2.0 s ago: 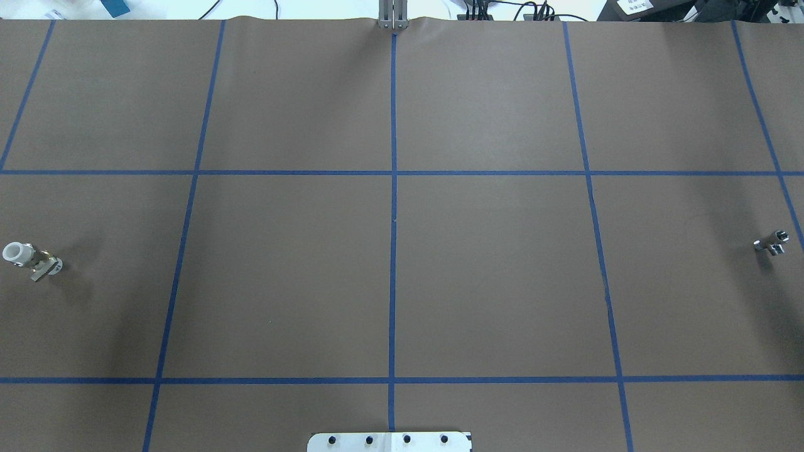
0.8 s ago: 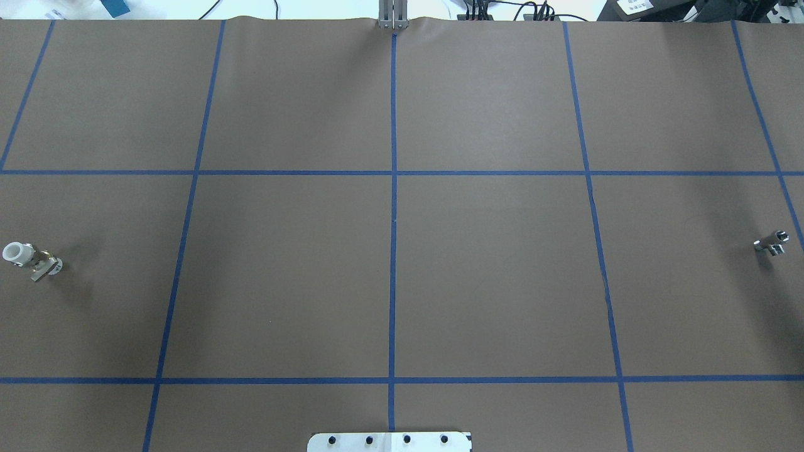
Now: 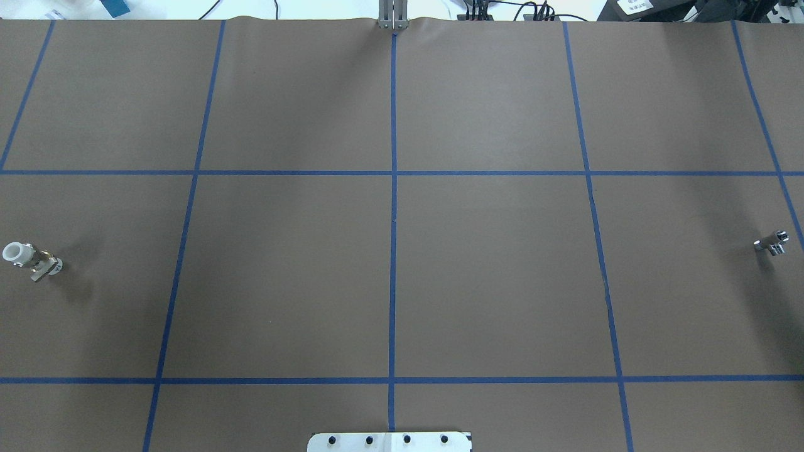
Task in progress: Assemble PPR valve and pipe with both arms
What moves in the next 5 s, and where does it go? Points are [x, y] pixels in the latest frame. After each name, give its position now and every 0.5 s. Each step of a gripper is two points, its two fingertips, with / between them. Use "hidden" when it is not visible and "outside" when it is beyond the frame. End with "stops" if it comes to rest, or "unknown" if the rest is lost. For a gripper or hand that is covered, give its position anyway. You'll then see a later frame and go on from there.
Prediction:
white PPR valve with handle: [34, 260] [34, 260] [34, 260] [34, 260] [34, 260] [34, 260] [34, 260] [32, 261] [52, 245] [81, 229] [191, 217]
robot's left gripper: outside outside/[8, 230] outside/[25, 253] outside/[37, 262] outside/[41, 262] [1, 251]/[42, 260] [7, 253]/[39, 260] [11, 255]/[37, 260] [15, 251]/[38, 256] [52, 219]/[78, 222] [179, 203]/[208, 205]

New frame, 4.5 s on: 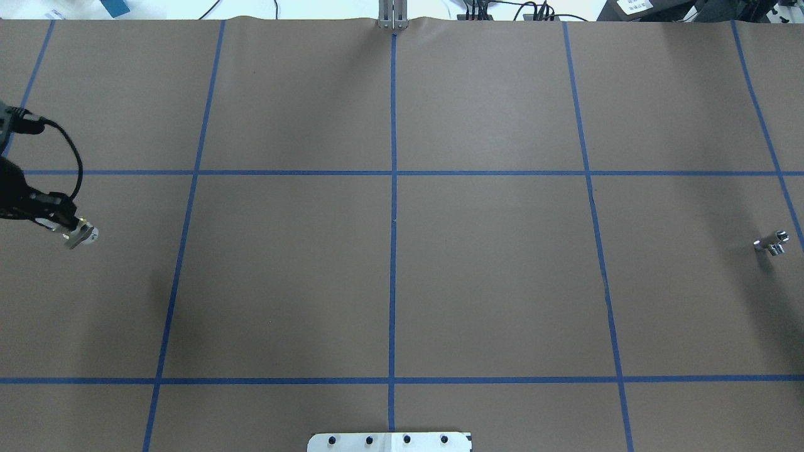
white PPR valve with handle: [70, 230] [180, 218] [287, 203] [370, 191] [394, 201] [396, 207] [396, 209] [396, 210] [399, 212] stops
robot's left gripper: [44, 225]/[70, 229] [164, 201]/[193, 203] [308, 192]/[336, 191] [364, 187]/[388, 185] [375, 199]/[398, 198] [377, 202]/[400, 202] [377, 204]/[400, 203] [378, 207]/[400, 206] [382, 209]/[404, 209] stops

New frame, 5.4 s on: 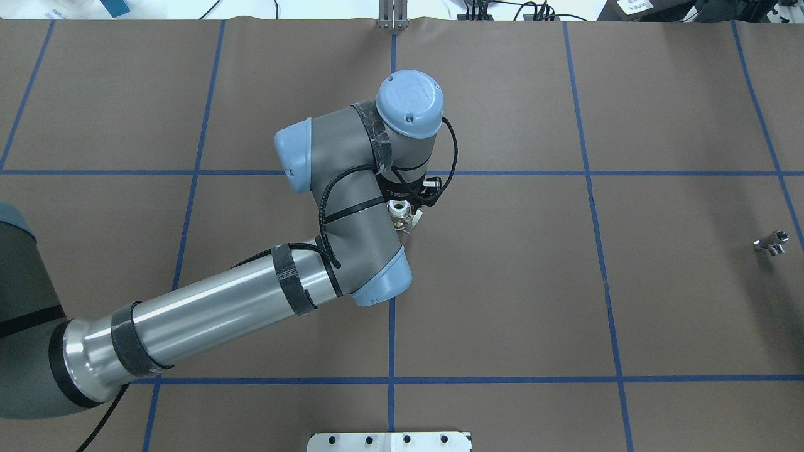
robot's left gripper: [377, 210]/[410, 210] [375, 206]/[421, 206] [367, 184]/[419, 182] [286, 163]/[340, 165] [273, 162]/[327, 166] [272, 164]/[326, 167] [272, 165]/[326, 169] [274, 167]/[327, 171] [274, 168]/[327, 172] [274, 169]/[328, 173] [277, 173]/[330, 177]
robot's right gripper: outside outside outside outside [799, 237]/outside [784, 248]/outside [766, 246]/outside [759, 247]/[797, 236] [760, 248]/[782, 241] [756, 245]/[774, 240] [756, 246]/[774, 240]

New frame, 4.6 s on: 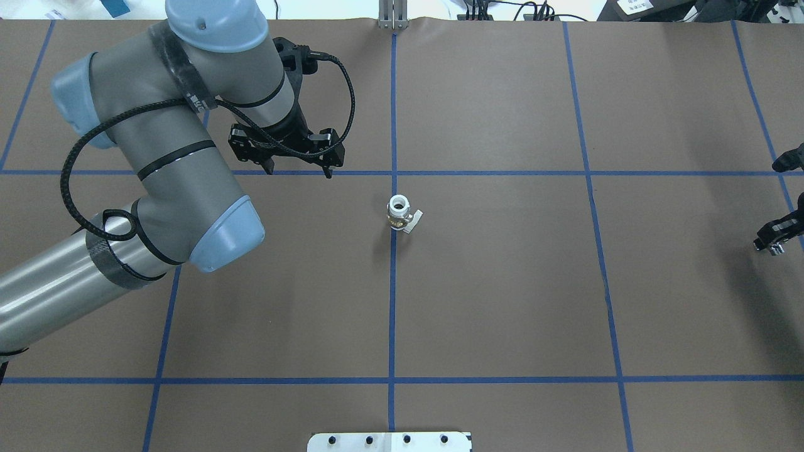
chrome pipe fitting: [771, 242] [770, 238] [770, 233] [745, 212] [667, 155] [585, 129] [499, 146] [428, 161] [408, 170] [401, 177] [399, 183]
robot's left gripper: [274, 169]/[328, 173] [277, 174]/[331, 178] [279, 178]/[333, 182] [279, 178]/[332, 182] [243, 150]/[294, 159] [138, 122]/[186, 139] [96, 141]/[142, 157] stops
robot's right gripper: [756, 245]/[774, 239] [757, 246]/[774, 240] [760, 244]/[771, 240] [754, 214]/[766, 210] [684, 135]/[699, 133] [543, 120]/[559, 123] [447, 140]/[463, 144] [421, 165]/[436, 168] [398, 174]/[413, 177] [393, 185]/[408, 188] [392, 189]/[407, 192]

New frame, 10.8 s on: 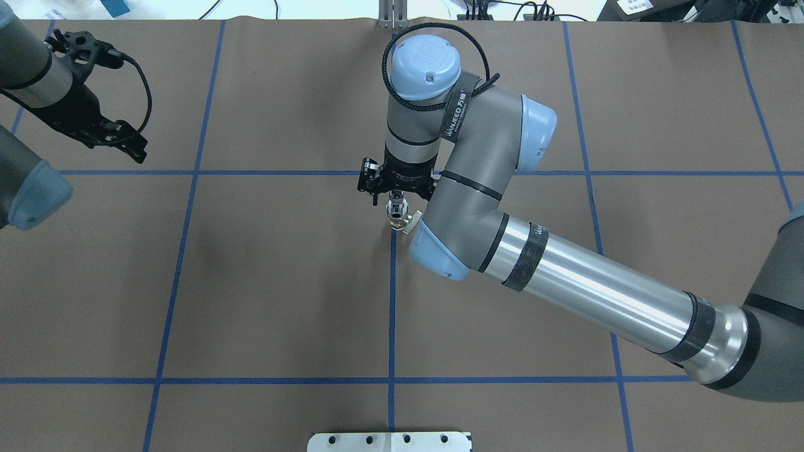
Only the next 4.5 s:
robot's left gripper: [97, 144]/[142, 159] [98, 143]/[143, 157] [95, 139]/[140, 155] [0, 103]/[47, 123] outside outside outside outside stops
robot's right gripper: [378, 202]/[425, 209] [373, 198]/[422, 206] [390, 165]/[446, 176] [556, 136]/[615, 135] [771, 133]/outside outside outside outside outside outside

